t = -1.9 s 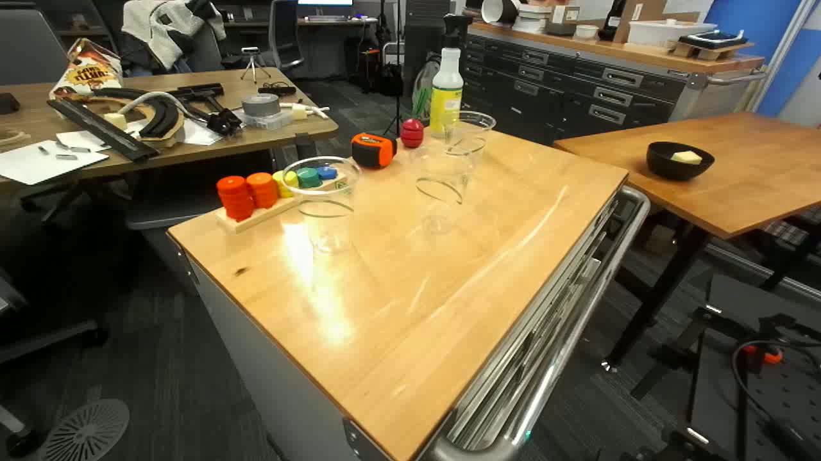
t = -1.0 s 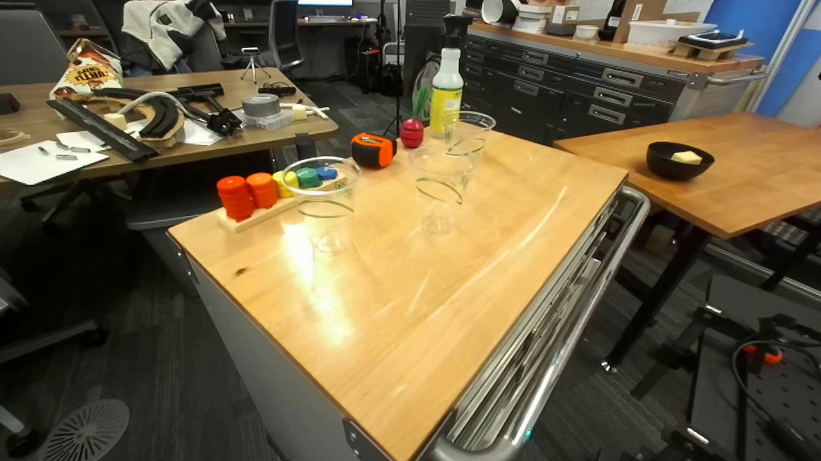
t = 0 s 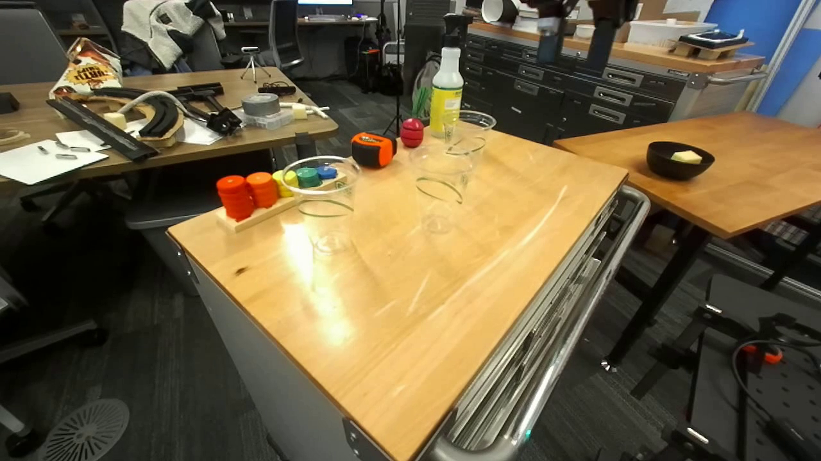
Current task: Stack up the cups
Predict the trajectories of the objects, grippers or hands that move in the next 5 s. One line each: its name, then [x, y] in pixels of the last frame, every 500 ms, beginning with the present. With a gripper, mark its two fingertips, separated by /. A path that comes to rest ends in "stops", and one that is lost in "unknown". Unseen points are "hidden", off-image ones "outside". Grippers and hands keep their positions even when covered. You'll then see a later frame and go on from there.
clear plastic cup with green swirl: [440, 187] [440, 187] [440, 187] [440, 187] [434, 180] [426, 148] [432, 40] [463, 60] [476, 89] [476, 111] [475, 125]
gripper: [594, 70]/[550, 70] [527, 115]/[481, 127] [501, 152]/[457, 170] [477, 173]/[457, 181] [458, 174]/[456, 175] [451, 143]/[448, 143] [463, 37]/[459, 37] [498, 53]/[494, 53] [503, 82]/[499, 82] [497, 106]/[494, 106] [497, 106]/[483, 106]

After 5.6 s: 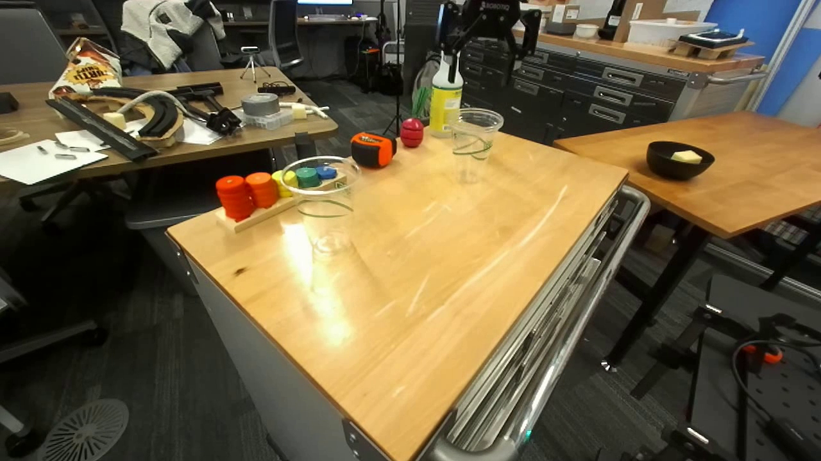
clear plastic cup with green swirl: [326, 201] [326, 201] [326, 201] [326, 201] [327, 201] [332, 199] [341, 164] [363, 95] [436, 23] [478, 41] [487, 72]
gripper: [502, 87]/[453, 84] [446, 87]/[387, 86] [411, 124]/[346, 133] [400, 157]/[340, 173] [388, 173]/[338, 186] [371, 185]/[354, 189] [365, 167]/[362, 167] [391, 74]/[388, 73] outside [514, 18]/[511, 17] [525, 74]/[522, 74]

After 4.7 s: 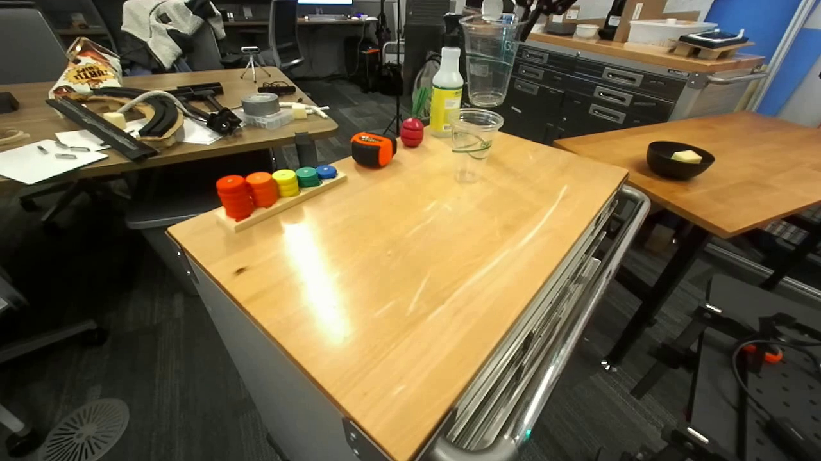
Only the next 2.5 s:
clear plastic cup with green swirl: [489, 58] [486, 79] [482, 100] [479, 125] [475, 152] [475, 152]
gripper: [521, 43]/[518, 42] [524, 79]/[521, 79] [515, 87]/[512, 86] [505, 122]/[500, 121] [517, 114]/[481, 105] [564, 69]/[505, 59]

